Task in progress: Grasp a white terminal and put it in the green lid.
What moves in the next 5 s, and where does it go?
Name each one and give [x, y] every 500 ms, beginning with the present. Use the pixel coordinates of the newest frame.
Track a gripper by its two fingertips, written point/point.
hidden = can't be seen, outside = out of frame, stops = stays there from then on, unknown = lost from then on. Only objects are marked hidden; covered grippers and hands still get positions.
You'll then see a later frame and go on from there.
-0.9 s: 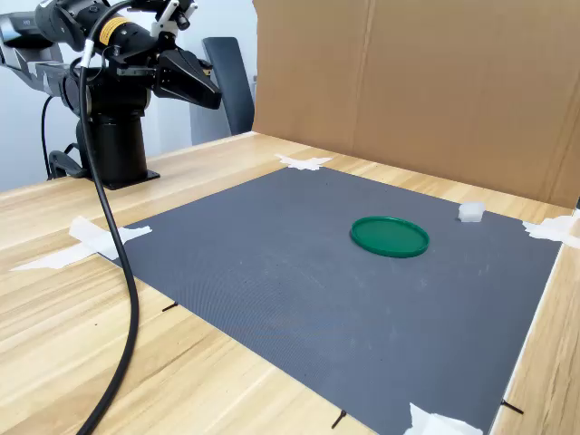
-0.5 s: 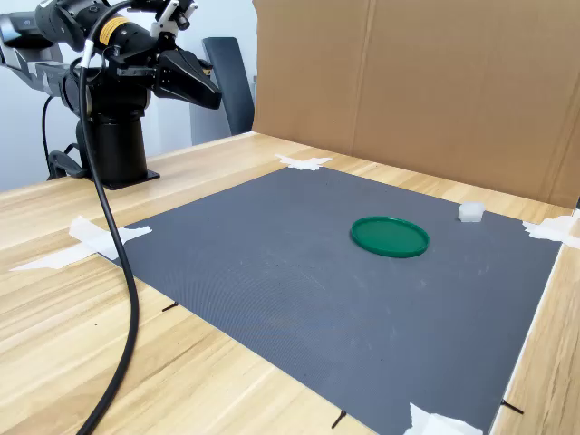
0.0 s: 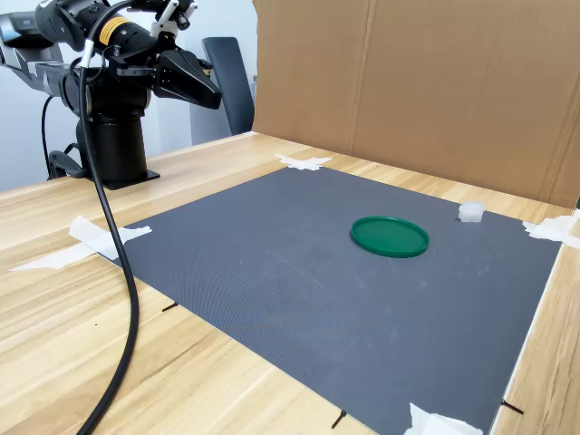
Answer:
white terminal: [471, 212] [471, 212] [471, 212] [471, 212] [471, 212] [471, 212] [471, 212] [471, 212] [471, 212] [471, 213] [478, 188]
black robot gripper: [218, 99]/[217, 102] [236, 38]/[236, 40] [263, 35]/[265, 38] outside outside outside [462, 102]/[491, 111] [456, 150]/[484, 164] [465, 172]/[492, 188] [465, 197]/[483, 207] [470, 188]/[481, 194]

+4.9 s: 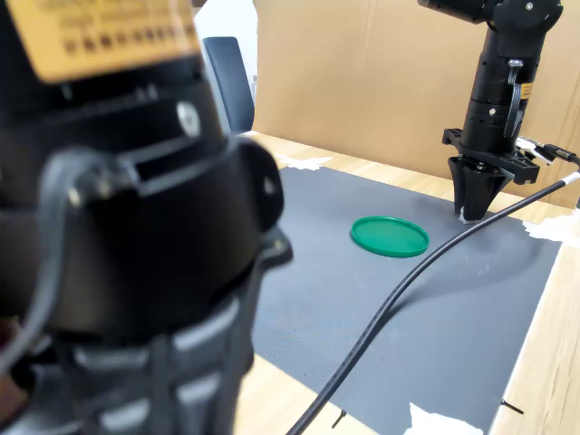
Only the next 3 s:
white terminal: [471, 213] [507, 89] [420, 125] [388, 196] [384, 216] [382, 224] [382, 224]
black robot gripper: [463, 213]/[474, 219] [498, 90]/[510, 92] [411, 125]/[420, 129] [381, 195]/[388, 201] [381, 190]/[400, 207] [382, 103]/[397, 110] outside

